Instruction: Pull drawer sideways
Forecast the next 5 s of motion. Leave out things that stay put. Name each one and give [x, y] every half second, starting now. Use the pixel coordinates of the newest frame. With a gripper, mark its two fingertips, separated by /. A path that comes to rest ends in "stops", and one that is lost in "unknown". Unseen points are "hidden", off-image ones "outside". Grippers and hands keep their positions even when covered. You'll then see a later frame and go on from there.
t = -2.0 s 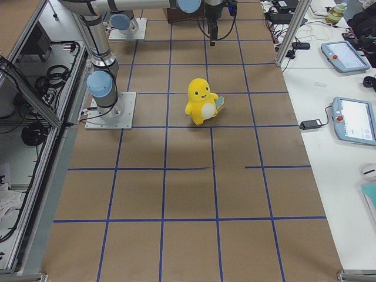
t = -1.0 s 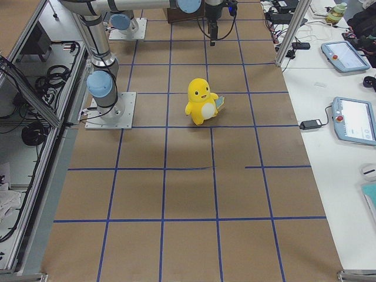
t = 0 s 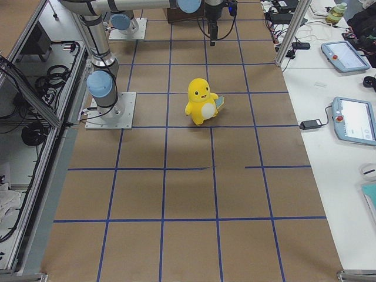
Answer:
robot's left gripper: outside outside outside/[201, 2] outside/[201, 7] outside/[201, 7] outside/[201, 8] outside/[201, 7] outside/[199, 6] outside/[199, 5] stops

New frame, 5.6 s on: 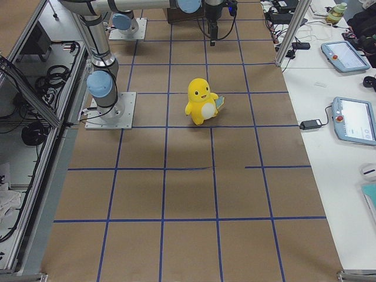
robot's left gripper: outside/[196, 2] outside/[195, 1] outside outside outside outside/[195, 0] outside/[196, 1] [196, 1]/[196, 3] [196, 3]/[197, 5] [198, 4]/[198, 6] [198, 5]/[198, 7]

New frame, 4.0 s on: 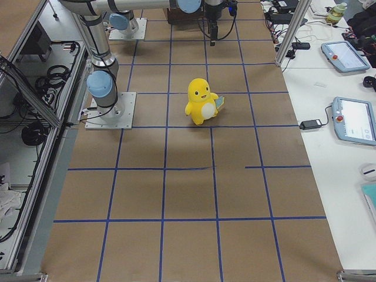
robot's left gripper: [197, 3]/[197, 5] [198, 4]/[198, 6] [198, 6]/[198, 7] [198, 7]/[199, 9] [199, 8]/[199, 10] [199, 9]/[200, 11] [200, 11]/[200, 12] [199, 8]/[201, 15] [200, 5]/[204, 17] [205, 2]/[208, 13] outside

